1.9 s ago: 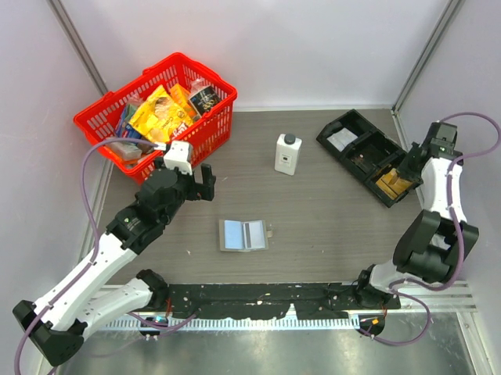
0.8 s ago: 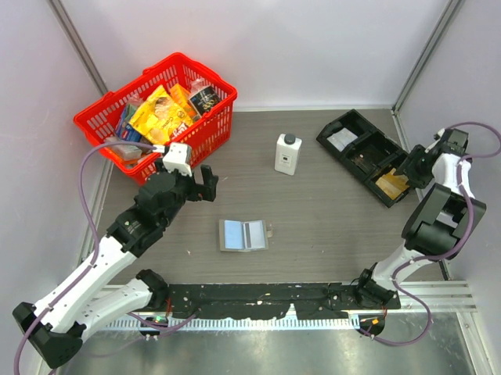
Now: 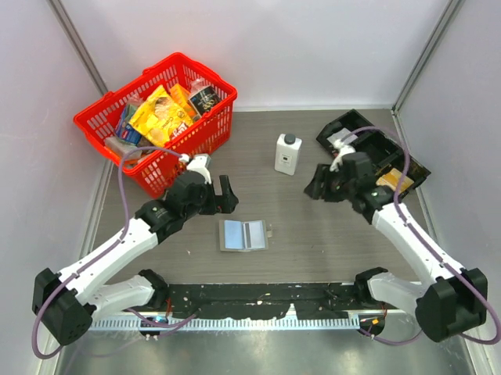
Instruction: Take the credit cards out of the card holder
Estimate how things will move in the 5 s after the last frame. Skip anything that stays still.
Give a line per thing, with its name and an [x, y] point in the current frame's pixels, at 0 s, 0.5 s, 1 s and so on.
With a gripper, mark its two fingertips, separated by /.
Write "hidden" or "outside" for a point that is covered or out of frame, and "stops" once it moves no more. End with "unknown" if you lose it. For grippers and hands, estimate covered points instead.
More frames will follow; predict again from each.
robot's left gripper: [212, 200]/[238, 200] [223, 223]/[241, 222] [226, 231]/[236, 230] [225, 238]/[233, 237] stops
robot's right gripper: [306, 191]/[319, 192] [250, 227]/[260, 224] [251, 229]/[261, 227] [252, 229]/[262, 227] [249, 232]/[258, 230] [252, 231]/[261, 229] [251, 231]/[260, 230] [242, 235]/[251, 233] [250, 231]/[260, 229] stops

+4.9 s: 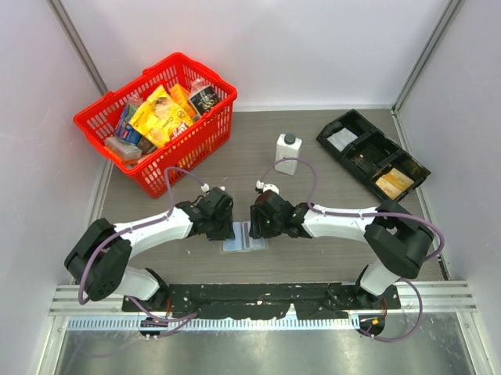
white credit card: hidden hidden [236, 236] [237, 236] [238, 236] [239, 236] [241, 235] [247, 235] [251, 234] stops
robot's left gripper: [226, 238]/[234, 237] [225, 238]/[234, 237] [213, 234]/[225, 231] [219, 230]/[229, 227] [225, 237]/[231, 234] [225, 239]/[229, 236] [225, 238]/[229, 236] [225, 238]/[230, 235] [236, 220]/[244, 215] [241, 226]/[246, 222] [236, 231]/[241, 227]
robot's right gripper: [251, 234]/[261, 233] [246, 233]/[256, 231] [228, 234]/[237, 232] [234, 230]/[243, 229] [240, 231]/[247, 232] [240, 234]/[245, 235] [246, 234]/[246, 234] [256, 233]/[256, 233] [255, 232]/[256, 232] [253, 232]/[253, 232] [257, 230]/[257, 230]

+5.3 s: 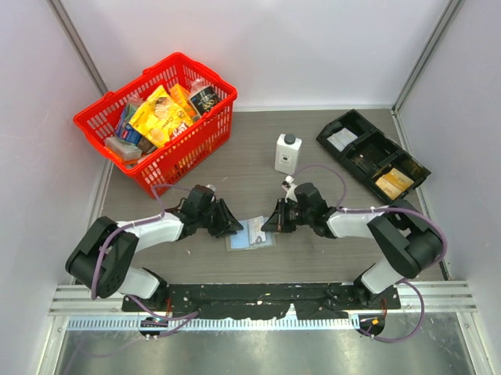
white credit card: [257, 230] [264, 216] [268, 211] [267, 215] [266, 212] [268, 201] [270, 187] [272, 181] [303, 157] [343, 142] [342, 127]
robot's left gripper: [236, 231]/[242, 227] [231, 203]/[250, 200] [244, 187]/[256, 203] [258, 198]/[258, 209] [260, 207]/[260, 207] [260, 192]/[260, 192] [259, 179]/[259, 179] [260, 177]/[260, 177] [232, 171]/[247, 177] [192, 177]/[217, 182] [194, 180]/[219, 185]
robot's right gripper: [263, 228]/[263, 228] [273, 216]/[273, 216] [273, 206]/[273, 206] [272, 213]/[272, 213] [271, 213]/[272, 211] [271, 205]/[277, 194] [279, 190]/[287, 181] [280, 180]/[280, 180] [305, 160]/[305, 160] [344, 144]/[345, 144] [341, 124]/[341, 124]

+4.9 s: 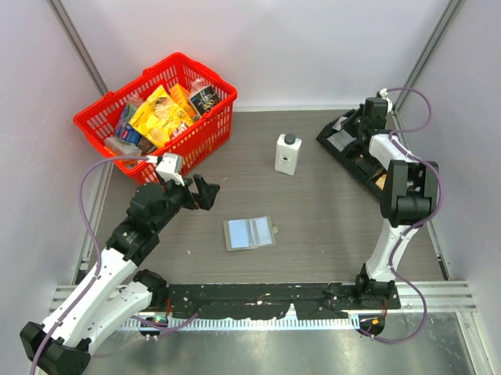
white credit card: [342, 125] [341, 137] [340, 141] stops
robot's left gripper: [193, 179]/[218, 185] [198, 183]/[223, 188] [209, 190]/[232, 193] [222, 204]/[240, 201] [231, 219]/[245, 215] [232, 232]/[241, 229] [239, 238]/[241, 238] [239, 238]/[241, 237] [231, 238]/[234, 237] stops
robot's right gripper: [342, 124]/[342, 124] [338, 130]/[342, 135] [347, 122]/[358, 131] [281, 180]/[294, 181] [254, 222]/[264, 221] [261, 229]/[271, 228] [260, 230]/[269, 230] [259, 228]/[269, 227] [259, 231]/[269, 230] [256, 231]/[263, 230] [244, 229]/[251, 227]

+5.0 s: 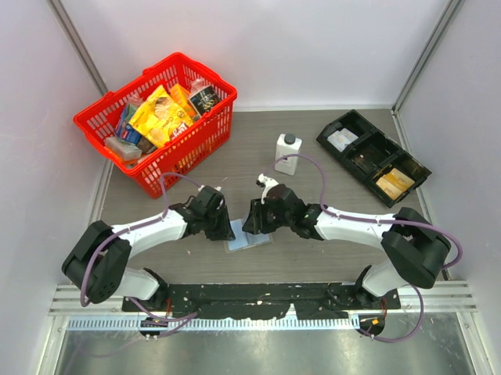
black credit card: hidden [243, 231] [241, 233] [241, 233] [242, 232] [243, 232] [248, 232] [257, 227] [267, 220] hidden hidden
robot's left gripper: [231, 238]/[234, 237] [229, 231]/[233, 231] [218, 225]/[230, 223] [230, 230]/[236, 228] [230, 235]/[234, 233] [231, 234]/[234, 233] [231, 235]/[234, 233] [227, 233]/[235, 229] [225, 206]/[243, 196] [226, 202]/[245, 186] [242, 207]/[256, 193]
robot's right gripper: [244, 229]/[251, 227] [238, 235]/[245, 233] [249, 234]/[256, 233] [249, 230]/[255, 230] [248, 235]/[251, 236] [249, 235]/[249, 235] [255, 235]/[255, 235] [263, 230]/[263, 230] [275, 219]/[275, 219] [269, 211]/[269, 211] [263, 208]/[264, 208]

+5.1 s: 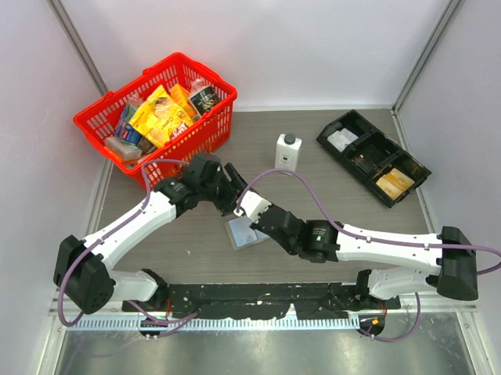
black credit card: hidden hidden [250, 198] [252, 187] [260, 188] [269, 179] [337, 156] [369, 153] [369, 158] [366, 161] [366, 161]
robot's left gripper: [244, 207]/[257, 193] [253, 196]/[253, 196] [248, 193]/[248, 193] [247, 182]/[247, 182] [254, 182]/[254, 182] [236, 177]/[250, 183] [186, 171]/[213, 176] [174, 176]/[203, 181] [175, 177]/[204, 182] [183, 181]/[211, 186] [192, 191]/[219, 195]
robot's right gripper: [263, 209]/[263, 208] [260, 210]/[262, 206] [262, 198]/[279, 184] [267, 189]/[272, 187] [266, 187]/[266, 186] [277, 178]/[277, 177] [340, 155]/[340, 155] [370, 150]/[371, 150] [363, 155]/[364, 155] [371, 149]/[382, 157] [297, 177]/[311, 175]

